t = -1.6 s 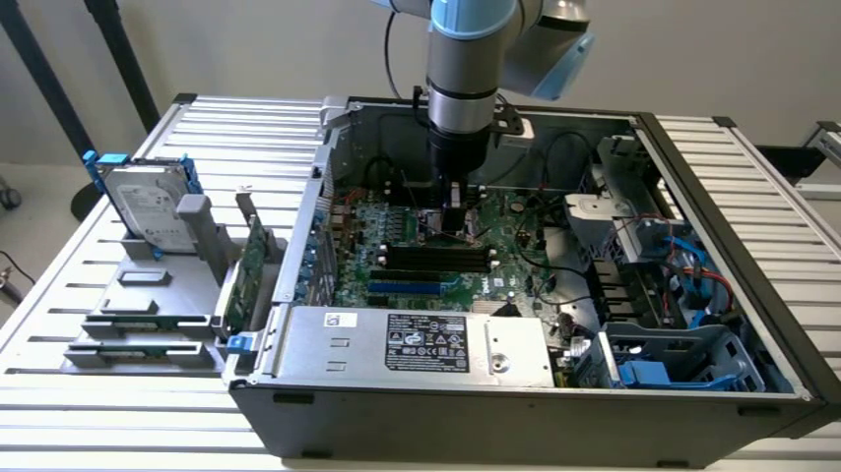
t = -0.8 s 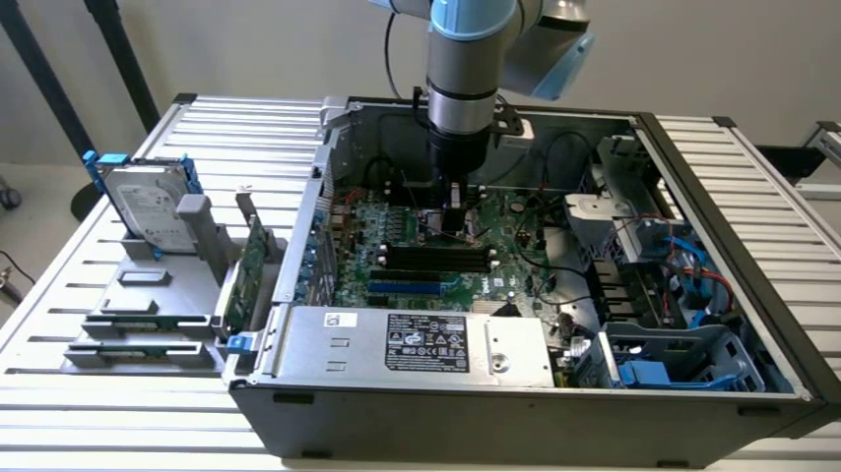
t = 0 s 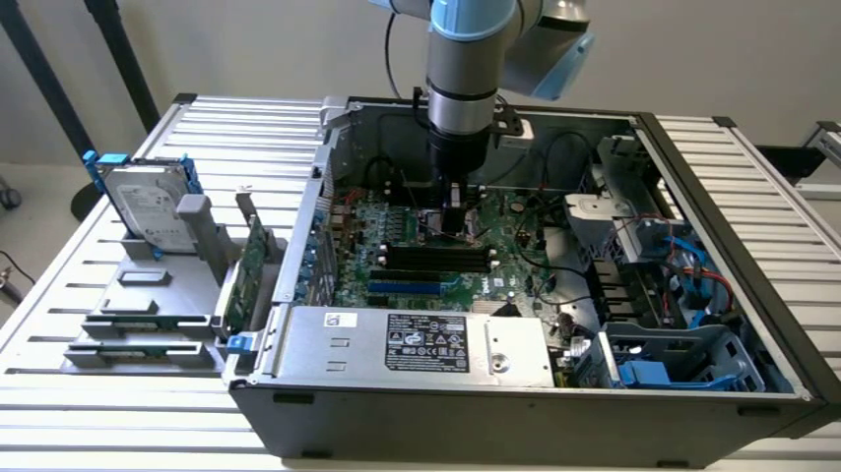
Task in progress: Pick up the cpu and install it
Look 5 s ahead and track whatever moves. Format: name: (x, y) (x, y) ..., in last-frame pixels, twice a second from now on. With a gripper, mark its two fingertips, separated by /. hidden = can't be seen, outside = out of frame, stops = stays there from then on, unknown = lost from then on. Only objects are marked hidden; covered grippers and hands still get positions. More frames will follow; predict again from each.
gripper: (448, 239)/(447, 213) (449, 236)/(447, 210) (448, 231)/(447, 205) (437, 229)/(437, 204) (425, 225)/(425, 209) (418, 219)/(418, 214) (417, 217)/(417, 216) (417, 217)/(417, 216) (417, 217)/(417, 216) (417, 216)/(417, 216) (426, 213)/(426, 213)

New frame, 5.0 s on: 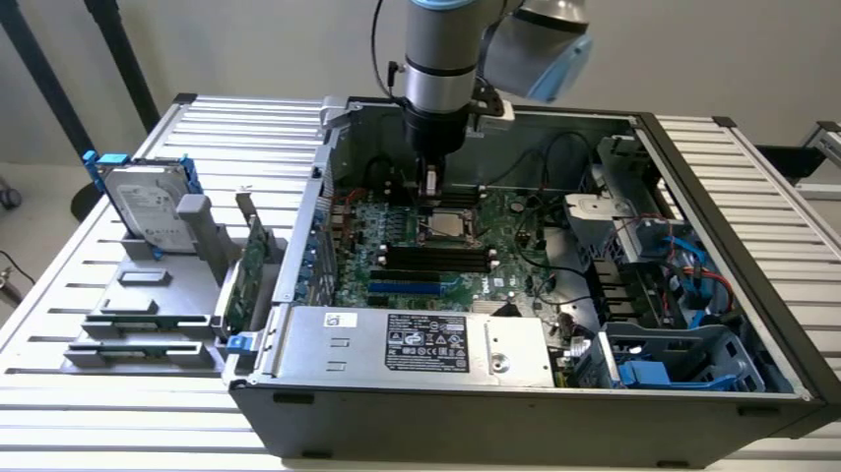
gripper: (426, 213)/(426, 213) (442, 208)/(442, 208) (458, 203)/(458, 203) (475, 197)/(475, 197) (493, 190)/(493, 190) (509, 189)/(509, 189) (522, 192)/(522, 191) (521, 197)/(521, 196) (519, 201)/(519, 201) (514, 204)/(514, 204) (503, 204)/(503, 203)

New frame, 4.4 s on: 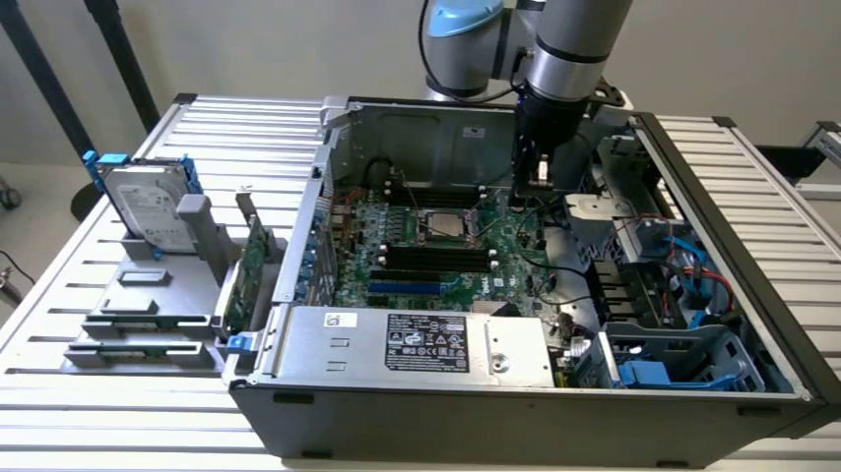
metal CPU socket load plate: (488, 214) (482, 212) (477, 209) (465, 214) (450, 224) stops
gripper: (515, 204)/(515, 204) (505, 204)/(505, 204) (495, 203)/(495, 203) (484, 201)/(484, 201) (472, 200)/(472, 199) (462, 198)/(462, 198) (451, 200)/(451, 200) (437, 203)/(437, 203) (423, 205)/(423, 205) (410, 208)/(410, 207) (404, 209)/(404, 209)

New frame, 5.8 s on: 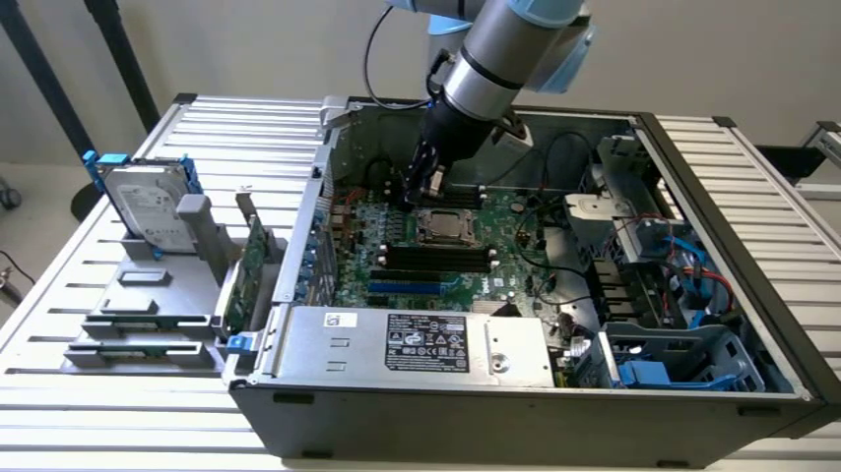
gripper: (404, 209)/(404, 209) (404, 209)/(404, 209) (396, 208)/(396, 208) (389, 207)/(389, 206) (388, 205)/(389, 204) (389, 202)/(389, 202) (388, 197)/(388, 196) (388, 191)/(388, 191) (387, 187)/(388, 186) stops

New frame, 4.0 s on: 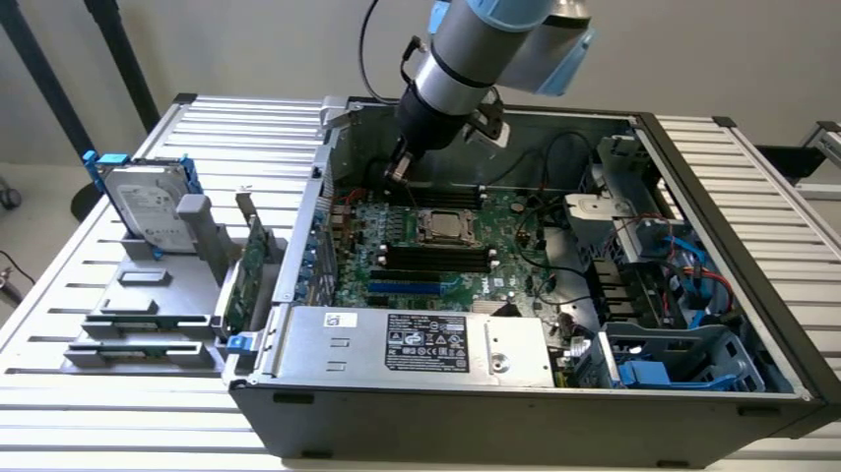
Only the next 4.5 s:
gripper: (387, 187)/(388, 186) (388, 184)/(388, 183) (388, 181)/(388, 181) (389, 179)/(389, 179) (390, 177)/(390, 177) (391, 176)/(391, 176) (392, 175)/(392, 174) (393, 174)/(393, 173) stops

